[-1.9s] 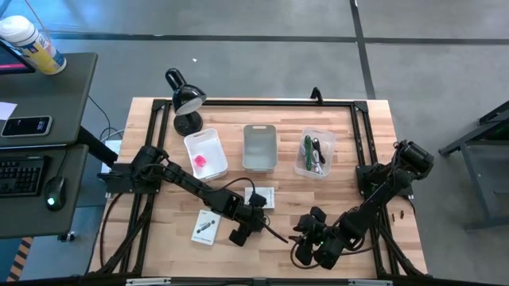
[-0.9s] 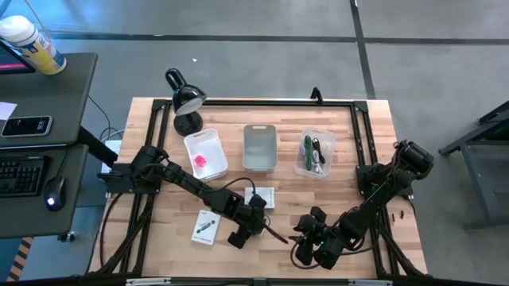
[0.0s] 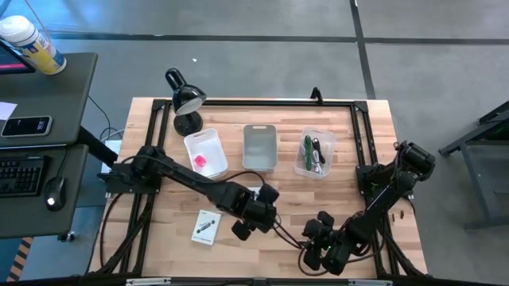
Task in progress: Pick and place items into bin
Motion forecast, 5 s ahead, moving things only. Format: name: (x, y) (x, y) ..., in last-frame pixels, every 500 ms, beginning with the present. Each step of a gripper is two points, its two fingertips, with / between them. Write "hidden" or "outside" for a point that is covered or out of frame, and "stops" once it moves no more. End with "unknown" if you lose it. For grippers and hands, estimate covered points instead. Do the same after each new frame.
small clear plastic packet: (263, 218) (257, 211) (247, 200) (231, 178) (218, 170) (212, 166) (212, 158) (212, 155) stops
robot's left gripper: (269, 211)/(263, 220) (249, 187)/(243, 195) (238, 169)/(232, 178) (222, 147)/(218, 157) (203, 145)/(202, 155) (208, 149)/(208, 158) (206, 145)/(206, 155) (208, 146)/(208, 157) (215, 150)/(214, 164) (244, 177)/(242, 188) (251, 194)/(249, 202)
robot's right gripper: (299, 242)/(301, 235) (300, 241)/(302, 234) (300, 240)/(302, 233) (301, 242)/(304, 235) (298, 237)/(300, 230) (293, 231)/(296, 224) (291, 227)/(294, 220) (290, 226)/(294, 220) (290, 225)/(293, 219) (288, 221)/(292, 215) (283, 214)/(288, 210)

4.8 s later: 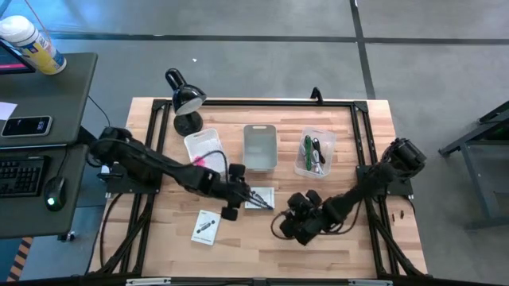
robot's left gripper: (250, 189)/(248, 198) (250, 195)/(249, 203) (249, 195)/(247, 203) (247, 197)/(245, 205) (241, 196)/(240, 204) (241, 200)/(240, 208) stops
robot's right gripper: (284, 213)/(288, 207) (277, 212)/(282, 208) (273, 206)/(279, 204) (273, 201)/(279, 199) (276, 199)/(282, 198) (272, 203)/(277, 202) (269, 204)/(275, 201) (268, 209)/(273, 208) (267, 208)/(272, 207) (265, 210)/(269, 208) (263, 210)/(268, 209)

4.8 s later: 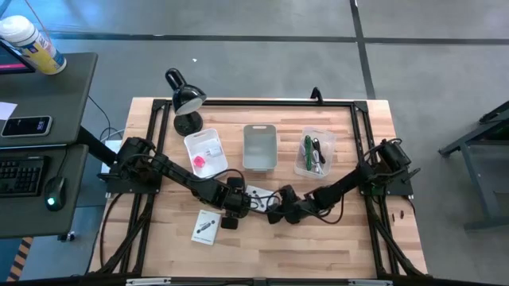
robot's right gripper: (265, 210)/(269, 208) (263, 211)/(267, 210) (263, 211)/(267, 210) (263, 212)/(267, 211) (262, 214)/(266, 213) (264, 212)/(268, 211) (266, 210)/(271, 210) (273, 207)/(278, 207) (275, 205)/(281, 205) (270, 203)/(275, 203) (268, 204)/(272, 203)

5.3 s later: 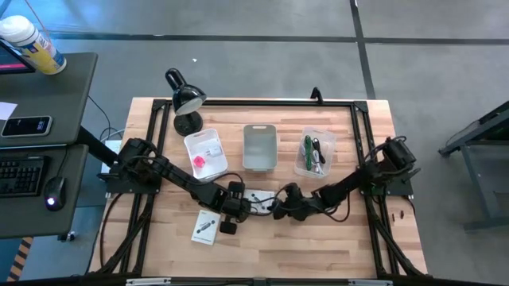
white adapter box: (259, 201) (259, 202) (259, 202) (258, 201) (258, 201) (259, 200) (262, 202) (266, 205) (270, 207) (272, 203) (274, 198)
robot's left gripper: (243, 207)/(243, 207) (243, 206)/(243, 206) (243, 206)/(243, 206) (243, 206)/(243, 206) (242, 207)/(242, 207) (243, 206)/(243, 206) (239, 203)/(239, 203) (240, 200)/(240, 200) (254, 213)/(254, 213) stops
robot's right gripper: (266, 207)/(270, 206) (265, 208)/(268, 208) (264, 208)/(267, 207) (267, 206)/(267, 206) (268, 209)/(268, 209) (270, 207)/(270, 207) (276, 203)/(277, 203) (280, 202)/(280, 202) (287, 208)/(287, 208) (292, 211)/(296, 210) (282, 209)/(285, 208)

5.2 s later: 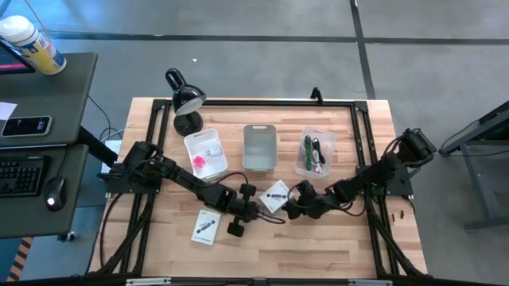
white adapter box: (275, 196) (275, 196) (275, 196) (275, 196) (272, 209) (270, 216) (270, 216) (270, 216) (269, 218) stops
robot's left gripper: (251, 213)/(251, 214) (261, 198)/(261, 198) (263, 195)/(263, 195) (263, 200)/(263, 200) (259, 215)/(259, 215) (260, 217)/(260, 217) (259, 220)/(259, 221) (258, 225)/(258, 225) (256, 228)/(256, 228) stops
robot's right gripper: (282, 208)/(285, 207) (283, 208)/(287, 206) (286, 202)/(290, 201) (289, 198)/(293, 197) (292, 192)/(296, 192) (291, 197)/(295, 196) (288, 202)/(291, 201) (283, 207)/(287, 206) (283, 209)/(286, 208) (281, 215)/(285, 214) (277, 218)/(282, 217)

